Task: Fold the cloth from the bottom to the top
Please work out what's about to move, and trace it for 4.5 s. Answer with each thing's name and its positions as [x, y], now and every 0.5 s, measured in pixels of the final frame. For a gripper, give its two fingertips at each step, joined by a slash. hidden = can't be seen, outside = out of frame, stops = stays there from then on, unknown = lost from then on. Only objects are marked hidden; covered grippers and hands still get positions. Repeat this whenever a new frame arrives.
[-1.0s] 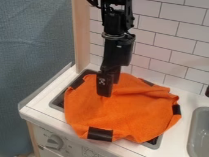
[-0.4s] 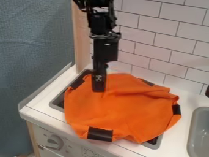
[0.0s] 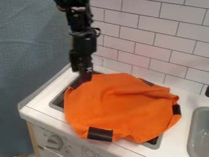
orange cloth with black tape: [119, 107] [119, 107] [119, 107] [119, 107] [118, 107] [118, 106] [119, 105] [123, 106] [130, 110] [135, 113]
black robot gripper: [86, 81]/[75, 71] [77, 82]/[63, 70] [76, 87]/[60, 78] [77, 91]/[65, 86] [73, 90]/[68, 88] [73, 85]/[68, 83] [82, 76]/[77, 74] [104, 82]/[99, 79] [125, 98]/[120, 95] [143, 111]/[137, 108]

